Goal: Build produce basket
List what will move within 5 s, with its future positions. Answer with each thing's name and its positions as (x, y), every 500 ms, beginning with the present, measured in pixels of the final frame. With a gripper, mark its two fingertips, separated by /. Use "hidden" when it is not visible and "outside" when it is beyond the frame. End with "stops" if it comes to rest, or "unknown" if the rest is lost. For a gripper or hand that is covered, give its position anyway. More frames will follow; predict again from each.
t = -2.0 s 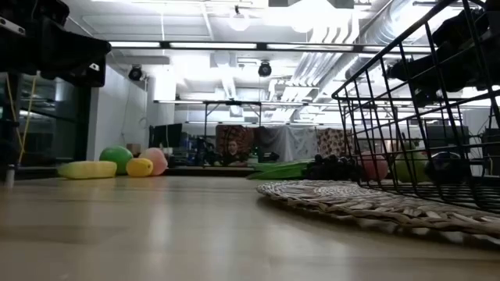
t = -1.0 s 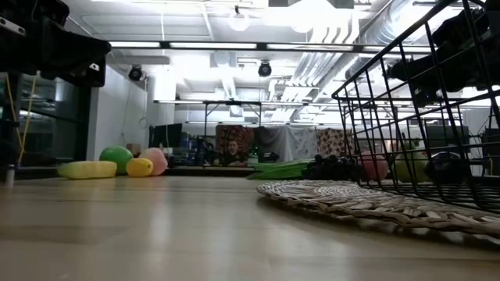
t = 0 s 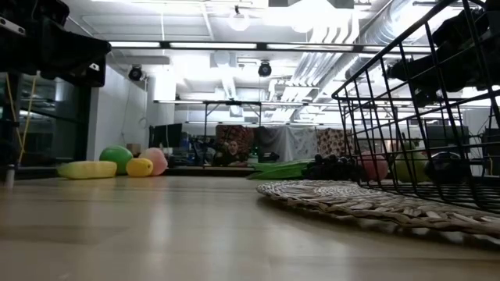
robot's left gripper: (108, 33)/(108, 33) (109, 34)/(108, 33) (109, 34)/(108, 33) (109, 34)/(108, 33) (109, 34)/(108, 33) (109, 34)/(109, 34) (112, 36)/(111, 36) (112, 36)/(111, 35) (112, 36)/(111, 35) (128, 18)/(127, 17) (131, 74)/(141, 74)

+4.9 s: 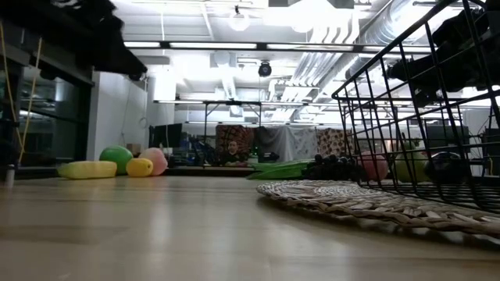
yellow banana: (87, 169) (87, 169) (86, 169) (85, 168) (84, 167) (133, 97) (184, 23) (247, 7) (362, 8) (448, 40) (452, 42)
robot's left gripper: (141, 62)/(148, 61) (96, 119)/(111, 125) (100, 143)/(118, 148) (91, 157)/(110, 163) (88, 158)/(97, 162) (105, 122)/(114, 121) (195, 14)/(195, 2) outside outside (453, 23)/(442, 42) (443, 23)/(432, 45)

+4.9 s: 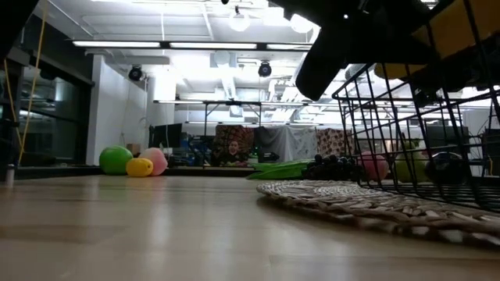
yellow banana: (450, 41) (462, 55) (452, 173) stops
robot's left gripper: (445, 21)/(434, 42) (433, 20)/(417, 52) outside outside outside outside outside outside outside stops
robot's right gripper: (391, 75)/(391, 75) (391, 75)/(391, 75) (391, 74)/(391, 75) (391, 75)/(391, 75) (391, 75)/(391, 75) (387, 74)/(387, 74) (387, 31)/(387, 31) (372, 21)/(372, 21) (320, 34)/(320, 34) (315, 50)/(315, 50) (320, 66)/(320, 67)

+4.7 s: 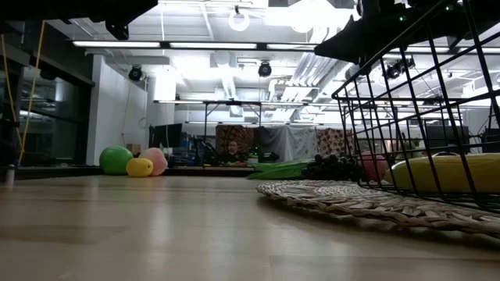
green pear: (412, 165) (412, 165) (412, 165) (412, 165) (412, 165) (412, 165) (412, 165) (411, 164) (394, 140) (374, 89) (404, 44)
robot's right gripper: (315, 51)/(315, 51) (344, 89)/(348, 89) (392, 120)/(408, 116) (398, 136)/(410, 132) (401, 136)/(406, 134) (400, 137)/(406, 136) (403, 138)/(408, 137) (404, 138)/(406, 138) (395, 118)/(395, 118) (373, 57)/(374, 57) outside

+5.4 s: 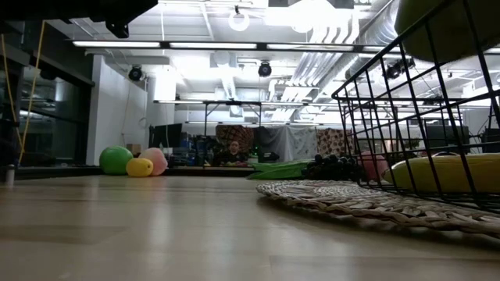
green pear: (452, 17) (377, 17) (268, 24) (231, 41) (238, 37) (250, 23) (296, 5) (369, 23) (419, 74) (470, 125) (493, 148)
robot's left gripper: outside outside outside (180, 0)/outside (181, 3)/outside (188, 10)/(184, 0) stops
robot's right gripper: outside outside outside (250, 26)/(250, 26) (276, 15)/(276, 15) (276, 16)/(276, 16) outside outside (466, 70)/(466, 71) (472, 110)/(471, 111) (454, 72)/(451, 80)

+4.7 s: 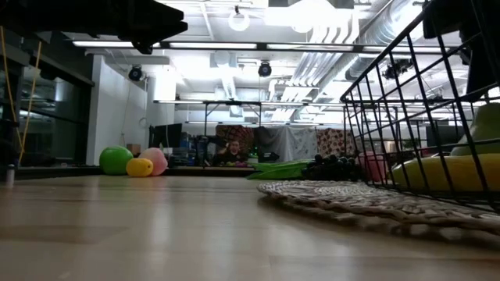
robot's left gripper: (189, 13)/(185, 4) (189, 12)/(185, 4) (183, 0)/outside (176, 5)/outside (178, 16)/(173, 5) (179, 30)/(172, 9) (178, 35)/(176, 15) (165, 53)/(168, 30) (21, 105)/(28, 81) outside outside
robot's right gripper: (470, 101)/(469, 102) (406, 49)/(405, 56) (333, 68)/(336, 74) (312, 43)/(311, 53) stops

